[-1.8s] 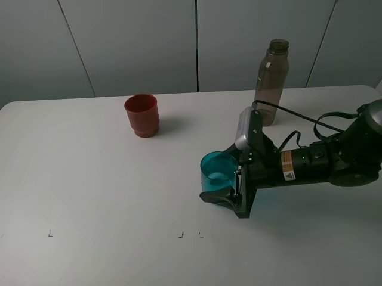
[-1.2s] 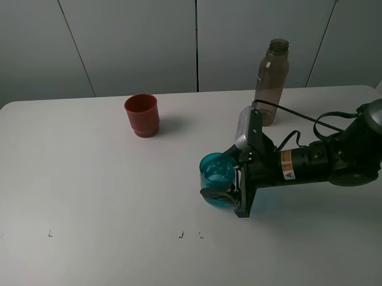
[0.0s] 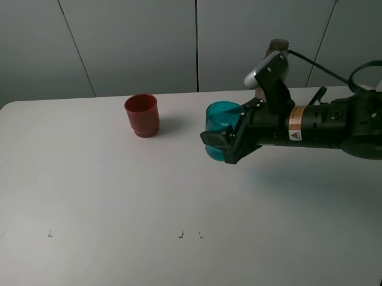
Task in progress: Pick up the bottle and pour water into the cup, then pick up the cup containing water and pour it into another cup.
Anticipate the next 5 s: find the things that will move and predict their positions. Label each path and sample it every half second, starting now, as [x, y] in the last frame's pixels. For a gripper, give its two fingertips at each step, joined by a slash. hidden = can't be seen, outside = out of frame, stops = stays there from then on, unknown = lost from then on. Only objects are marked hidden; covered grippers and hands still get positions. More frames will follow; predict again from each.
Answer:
teal translucent cup: [224, 131] [212, 100] [200, 70] [184, 65] [171, 60] [165, 65] [162, 66] [160, 66] [162, 67] [163, 69] [163, 70]
black robot gripper: [201, 136]/[214, 117] [190, 103]/[201, 87] [178, 70]/[189, 58] [161, 65]/[170, 54] [147, 61]/[157, 51] [144, 72]/[152, 59] [145, 81]/[149, 63] [144, 84]/[148, 65] [145, 85]/[149, 65] [146, 87]/[150, 65] [146, 88]/[150, 66]

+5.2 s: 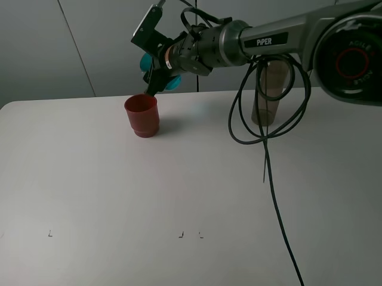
teal translucent cup: [161, 71] [159, 74] [161, 76] [164, 75] [165, 73] [164, 69] [162, 65] [159, 62] [157, 61] [154, 59] [152, 58]
black robot gripper: [145, 91]/[148, 66] [148, 94]/[147, 65] [151, 97]/[149, 65] [154, 97]/[154, 62] [157, 95]/[156, 59] [158, 92]/[156, 53] [158, 90]/[152, 46] [158, 88]/[146, 43] [157, 86]/[141, 41] [157, 84]/[137, 41] [160, 81]/[133, 41]

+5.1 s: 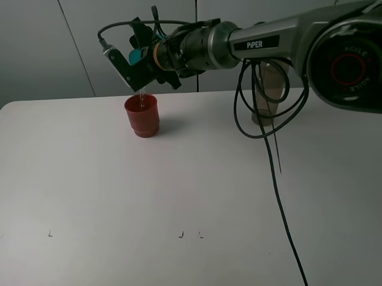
teal translucent cup: [152, 58] [151, 57] [151, 57] [151, 57] [150, 57] [150, 43] [156, 39] [164, 35] [171, 48] [197, 73] [235, 97]
black robot gripper: [160, 80]/[132, 41] [161, 79]/[130, 40] [161, 79]/[130, 40] [160, 79]/[130, 40] [159, 79]/[131, 39] [143, 65]/[144, 26] [134, 52]/[148, 25] [128, 34]/[156, 18] [136, 40]/[164, 28] [168, 67]/[193, 54] [212, 95]/[239, 84]

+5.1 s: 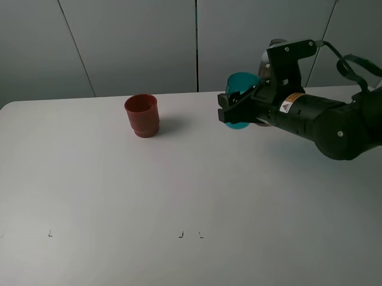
teal translucent cup: [241, 101] [254, 120] [249, 138] stops
black robot gripper: [219, 99]/[247, 89] [233, 120]/[261, 109] [229, 138]/[257, 125] [228, 138]/[257, 126] [226, 138]/[255, 126] [224, 138]/[254, 126] [224, 145]/[263, 124] [249, 142]/[284, 122] [301, 117]/[334, 111] outside outside

